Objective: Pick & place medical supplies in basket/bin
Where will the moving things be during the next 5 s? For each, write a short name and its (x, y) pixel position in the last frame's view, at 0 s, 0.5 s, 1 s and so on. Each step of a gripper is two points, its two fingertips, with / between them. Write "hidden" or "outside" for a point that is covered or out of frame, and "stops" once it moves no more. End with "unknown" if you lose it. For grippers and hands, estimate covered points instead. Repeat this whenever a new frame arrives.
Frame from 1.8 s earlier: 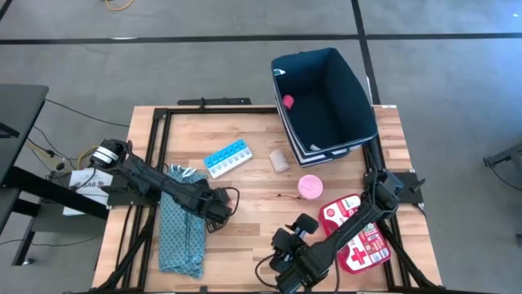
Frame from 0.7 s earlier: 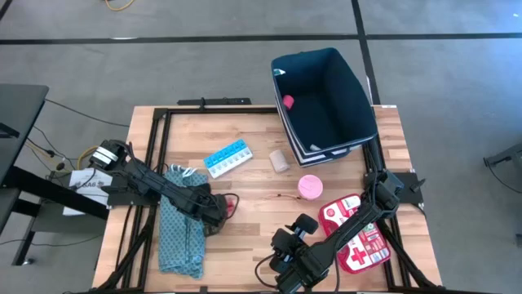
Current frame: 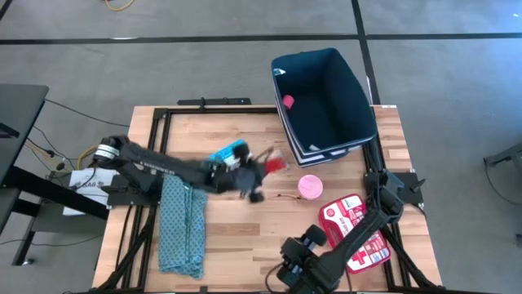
red bottle with white cap: (275, 165) (292, 96) (305, 93) (306, 116) (301, 147) stops
robot's left gripper: (267, 164)/(269, 170) (290, 101)/(293, 106) (302, 95)/(305, 102) (297, 92)/(302, 101) (295, 71)/(298, 79) (255, 63)/(258, 73) (226, 77)/(229, 88) (228, 84)/(231, 94) stops
robot's right gripper: (287, 252)/(295, 240) (293, 262)/(301, 250) (294, 264)/(302, 252) (298, 275)/(306, 263) (299, 277)/(307, 265) (286, 254)/(294, 243) (269, 211)/(276, 203) (269, 200)/(275, 190) (265, 197)/(271, 186) (272, 198)/(276, 187) (271, 195)/(274, 187)

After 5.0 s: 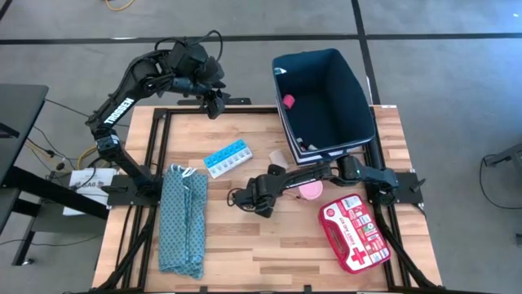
round pink container with cord: (310, 187) (310, 187) (309, 188) hidden hidden hidden (351, 143) (313, 118) (310, 134) (325, 132) (324, 133)
robot's left gripper: (226, 87)/(230, 96) (225, 86)/(229, 95) (224, 88)/(228, 97) (222, 87)/(227, 96) (222, 88)/(227, 97) (223, 87)/(227, 96) (233, 92)/(237, 101) (239, 98)/(241, 107) (238, 101)/(241, 110) (236, 105)/(238, 114) (236, 105)/(238, 114)
robot's right gripper: (271, 195)/(274, 187) (273, 198)/(273, 198) (272, 209)/(272, 209) (285, 208)/(285, 208) (328, 142)/(328, 142) (354, 88)/(354, 88) (341, 84)/(341, 84) (356, 61)/(356, 61) (316, 102)/(316, 102) (310, 111)/(313, 107) (315, 108)/(323, 101)

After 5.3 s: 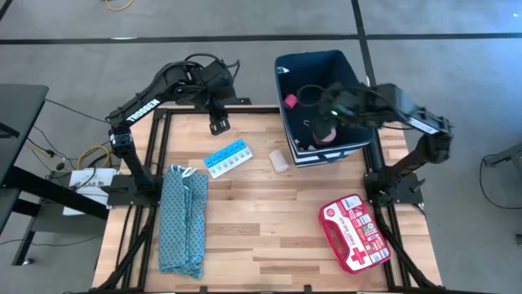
blue and white pill organizer: (228, 158) (228, 158) (228, 158) (229, 158) (231, 157) (239, 173) (248, 198) (249, 204) (252, 209) (256, 216) (256, 219)
robot's left gripper: (225, 108)/(227, 117) (216, 108)/(219, 117) (209, 137)/(212, 146) (213, 162)/(216, 170) (209, 152)/(214, 158) (223, 172)/(226, 178) (232, 198)/(234, 206) (226, 183)/(230, 190) (230, 198)/(233, 206) (234, 212)/(236, 220) (233, 207)/(235, 216)
robot's right gripper: (320, 115)/(330, 107) (318, 154)/(325, 143) (329, 196)/(337, 188) (318, 208)/(326, 200) (312, 210)/(320, 203) (293, 215)/(301, 209) (273, 219)/(280, 212) (266, 231)/(274, 226) (261, 223)/(269, 218) (260, 231)/(270, 226) (260, 228)/(271, 226)

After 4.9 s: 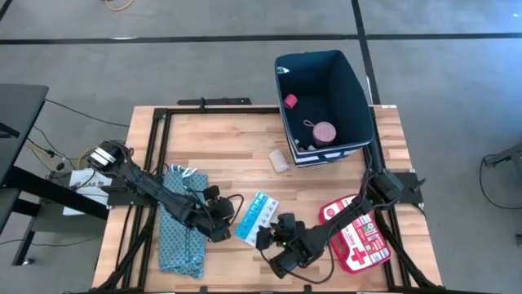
robot's left gripper: (232, 206)/(234, 215) (239, 219)/(241, 228) (237, 211)/(238, 220) (246, 220)/(247, 229) (249, 218)/(250, 228) (249, 219)/(250, 228) (246, 222)/(247, 231) (241, 225)/(242, 234) (235, 226)/(237, 234) (231, 220)/(232, 229) (231, 217)/(232, 226)
robot's right gripper: (260, 227)/(270, 224) (261, 227)/(271, 227) (261, 227)/(271, 226) (260, 225)/(270, 225) (258, 225)/(268, 225) (260, 232)/(270, 232) (257, 232)/(267, 231) (252, 235)/(261, 235) (249, 236)/(257, 236) (244, 231)/(253, 230) (257, 234)/(267, 234)

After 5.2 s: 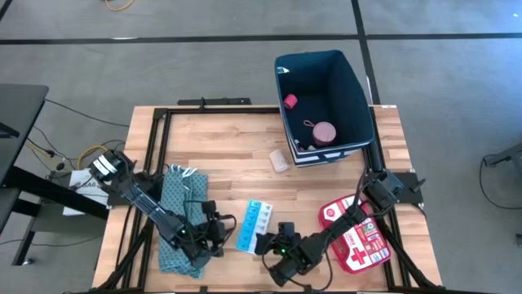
blue and white pill organizer: (254, 227) (255, 225) (251, 223) (249, 226) (248, 224) (247, 218) (251, 204) (271, 170) (313, 112) (310, 121) (305, 128)
robot's left gripper: (233, 217)/(234, 227) (239, 220)/(241, 229) (242, 223)/(243, 232) (244, 223)/(245, 232) (246, 226)/(247, 235) (249, 220)/(250, 230) (253, 215)/(254, 224) (273, 186)/(275, 196) (302, 97)/(306, 109) (321, 94)/(324, 103) (308, 75)/(312, 86)
robot's right gripper: (257, 234)/(266, 233) (255, 237)/(265, 236) (251, 230)/(261, 230) (247, 232)/(256, 230) (247, 230)/(256, 228) (248, 223)/(257, 220) (249, 216)/(258, 212) (270, 184)/(282, 178) (320, 109)/(331, 106) (342, 101)/(354, 102) (342, 97)/(354, 96)

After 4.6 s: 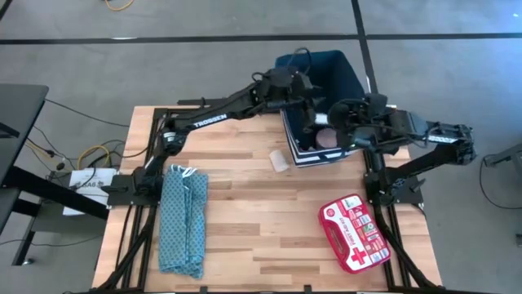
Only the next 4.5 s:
beige bandage roll: (279, 161) (279, 161) (279, 161) (279, 161) (279, 161) (279, 161) (279, 161) (279, 161) (288, 171) (300, 184)
robot's left gripper: (322, 90)/(326, 99) (301, 74)/(305, 84) (248, 67)/(252, 79) (196, 73)/(200, 85) (184, 99)/(189, 110) (223, 138)/(226, 146) (248, 141)/(252, 147) (272, 144)/(273, 145) (279, 165)/(279, 165) (282, 181)/(282, 181)
robot's right gripper: (343, 100)/(355, 100) (339, 100)/(351, 97) (311, 136)/(321, 128) (275, 187)/(284, 175) (265, 213)/(274, 202) (265, 223)/(273, 212) (260, 218)/(268, 207) (260, 221)/(267, 210) (270, 227)/(277, 217) (290, 232)/(299, 223)

